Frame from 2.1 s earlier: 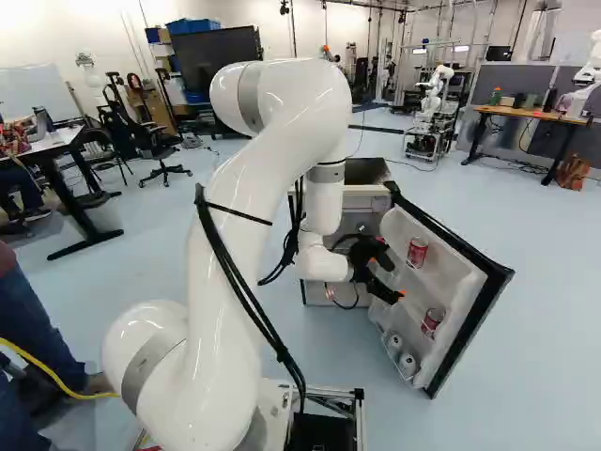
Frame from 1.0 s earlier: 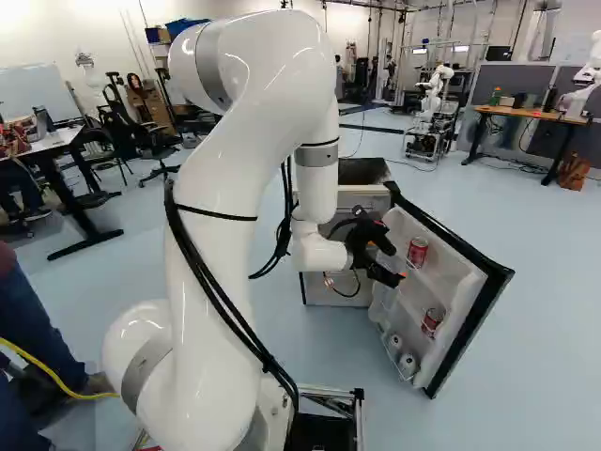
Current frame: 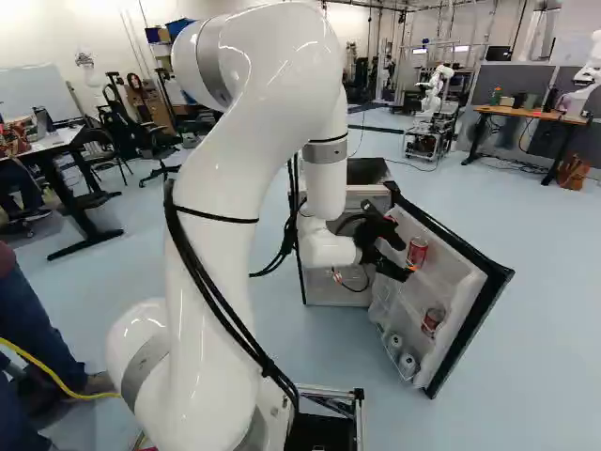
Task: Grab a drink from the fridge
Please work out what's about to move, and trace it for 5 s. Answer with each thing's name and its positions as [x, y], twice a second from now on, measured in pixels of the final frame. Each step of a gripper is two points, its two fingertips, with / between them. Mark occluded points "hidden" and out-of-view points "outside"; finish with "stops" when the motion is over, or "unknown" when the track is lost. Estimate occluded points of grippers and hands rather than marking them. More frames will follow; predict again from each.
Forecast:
red soda can: [417, 252] [417, 252] [417, 252] [417, 252] [417, 252] [418, 253] [434, 246] stops
mini fridge door: [436, 292] [436, 292] [436, 292] [436, 292] [436, 292] [436, 292] [450, 281] stops
black robot gripper: [404, 247]/[411, 274] [406, 244]/[414, 274] [409, 242]/[418, 273] [410, 238]/[420, 270] [413, 237]/[424, 268] [415, 237]/[422, 259] [415, 236]/[416, 249] [415, 236]/[415, 247] [415, 236]/[417, 250] [415, 237]/[424, 264] [418, 233]/[428, 263]

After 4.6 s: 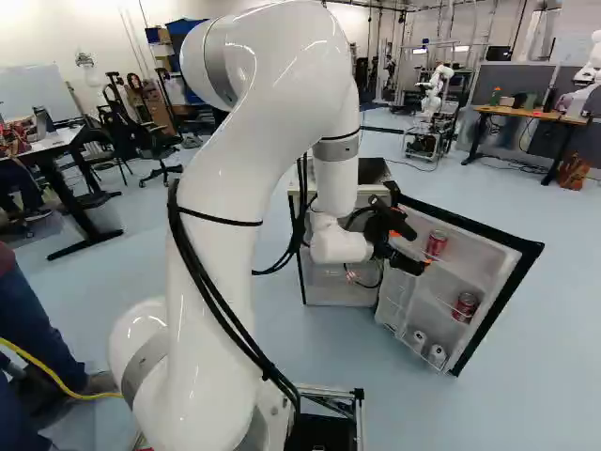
black robot gripper: [415, 237]/[425, 268] [419, 232]/[429, 261] [425, 230]/[435, 258] [436, 232]/[445, 261] [445, 233]/[452, 262] [446, 230]/[451, 258] [447, 226]/[450, 254] [454, 231]/[456, 256] [453, 230]/[456, 256] [453, 230]/[445, 246] [453, 230]/[440, 243]

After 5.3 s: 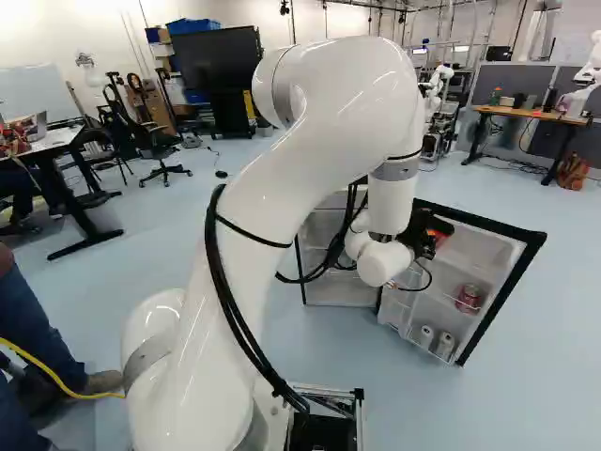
red soda can: [436, 241] [442, 243] [456, 254] [463, 258] stops
black robot gripper: [453, 229]/[437, 241] [453, 230]/[438, 243] [452, 232]/[449, 253] [451, 234]/[455, 261] [450, 237]/[453, 266] [447, 243]/[449, 272] [436, 248]/[438, 278] [421, 246]/[424, 276] [412, 243]/[416, 274] [399, 234]/[404, 265] [373, 216]/[381, 250]

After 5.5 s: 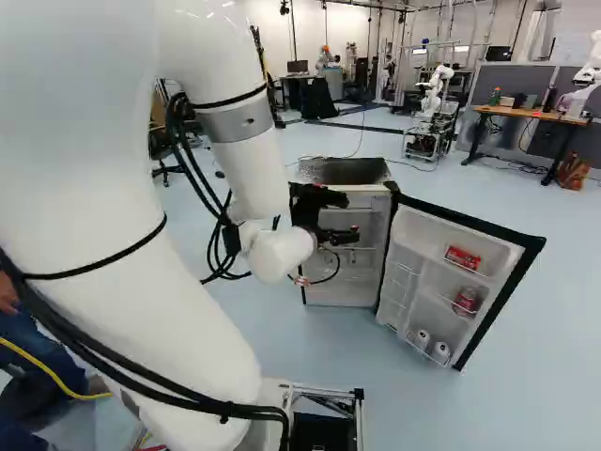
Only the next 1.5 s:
black robot gripper: [347, 199]/[359, 234] [317, 190]/[332, 225] [297, 186]/[315, 221] [290, 185]/[308, 221]

